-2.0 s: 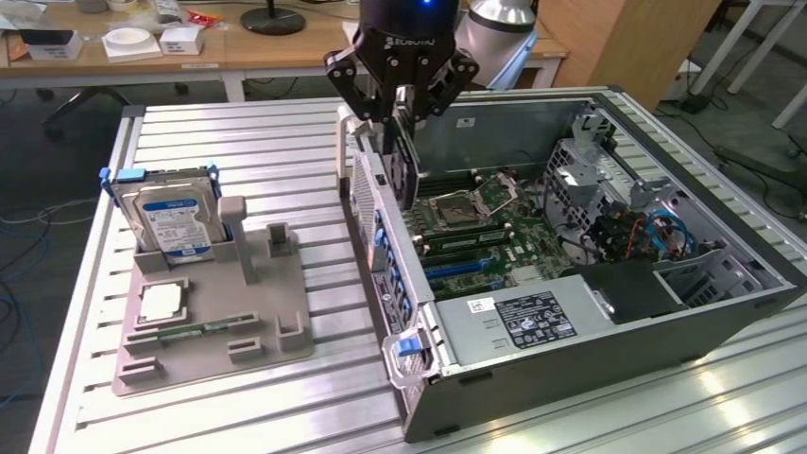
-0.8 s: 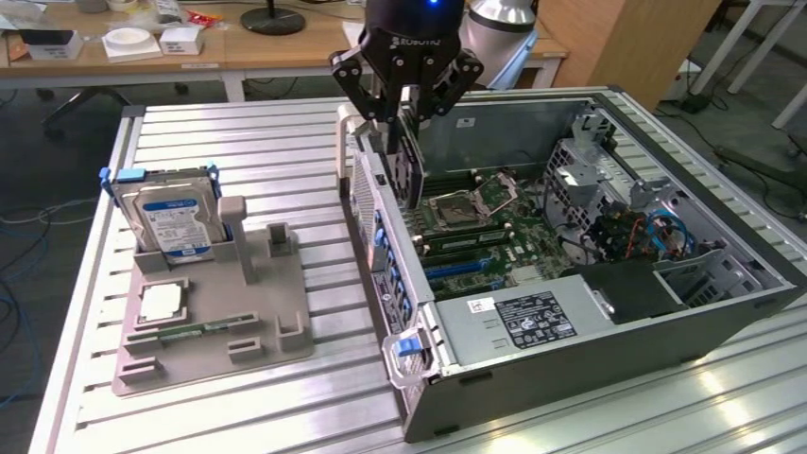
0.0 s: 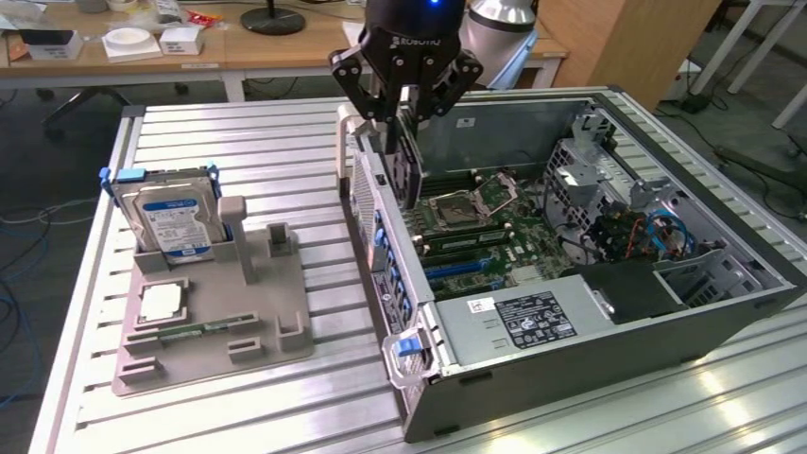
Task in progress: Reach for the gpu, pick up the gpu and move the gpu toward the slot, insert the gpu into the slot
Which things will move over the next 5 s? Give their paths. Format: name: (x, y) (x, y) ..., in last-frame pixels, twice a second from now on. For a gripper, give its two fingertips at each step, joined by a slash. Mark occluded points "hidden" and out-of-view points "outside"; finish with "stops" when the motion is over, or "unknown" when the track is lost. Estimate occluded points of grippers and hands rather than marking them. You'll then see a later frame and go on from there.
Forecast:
graphics card: (405, 151) (405, 151) (405, 151) (407, 151) (410, 151) (413, 151) (415, 150) (417, 150) (419, 150) (422, 149) (426, 149)
black two-finger gripper: (392, 153)/(406, 151) (392, 153)/(406, 151) (392, 153)/(406, 151) (394, 153)/(408, 151) (396, 153)/(410, 151) (399, 153)/(413, 151) (401, 153)/(415, 151) (404, 153)/(418, 151) (407, 152)/(420, 151) (409, 151)/(423, 150) (413, 151)/(427, 150)

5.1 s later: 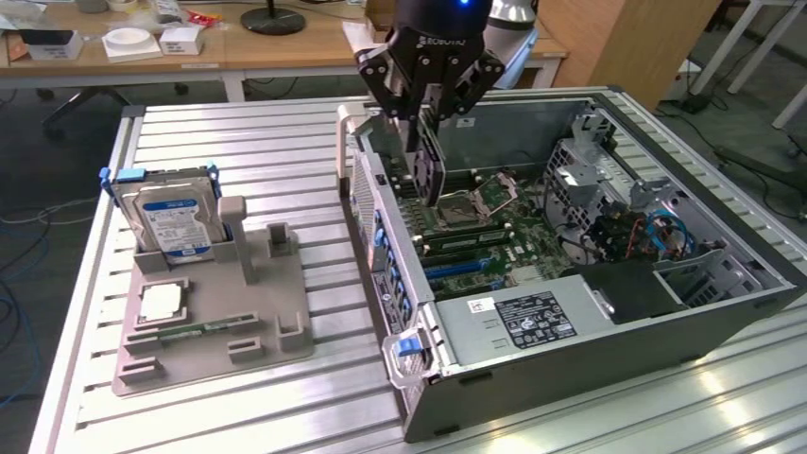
graphics card: (426, 149) (430, 148) (434, 147) (439, 147) (443, 146) (448, 145) (452, 145) (456, 144) (459, 144) (463, 143) (467, 143)
black two-finger gripper: (414, 151)/(427, 150) (418, 151)/(431, 150) (422, 151)/(436, 150) (427, 150)/(440, 149) (431, 150)/(445, 149) (436, 149)/(450, 148) (441, 149)/(455, 147) (444, 148)/(458, 147) (448, 148)/(462, 147) (452, 148)/(465, 147) (455, 148)/(469, 146)

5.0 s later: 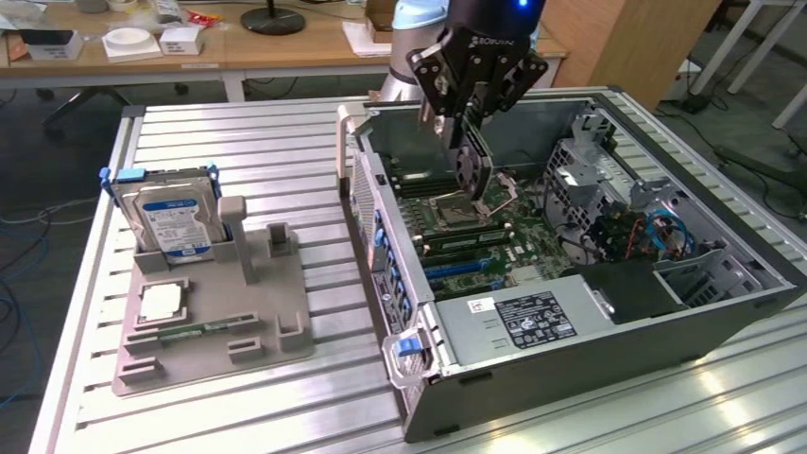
graphics card: (467, 143) (471, 142) (476, 142) (481, 141) (485, 140) (488, 139) (491, 139) (494, 139) (496, 138) stops
black two-finger gripper: (455, 148)/(469, 146) (460, 147)/(474, 146) (465, 147)/(479, 145) (470, 146)/(484, 145) (475, 146)/(487, 145) (478, 146)/(491, 144) (480, 145)/(494, 144) (482, 145)/(496, 144) (485, 145)/(499, 144) stops

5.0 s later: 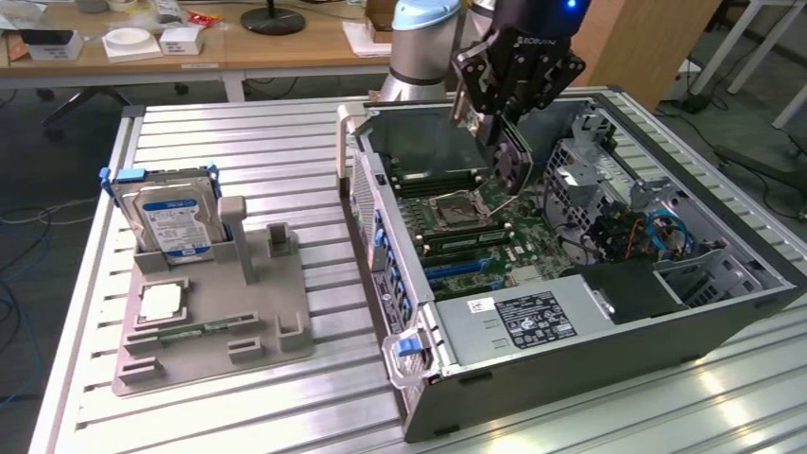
black two-finger gripper: (489, 145)/(503, 144) (493, 144)/(506, 143) (496, 144)/(509, 143) (499, 144)/(512, 143) stops

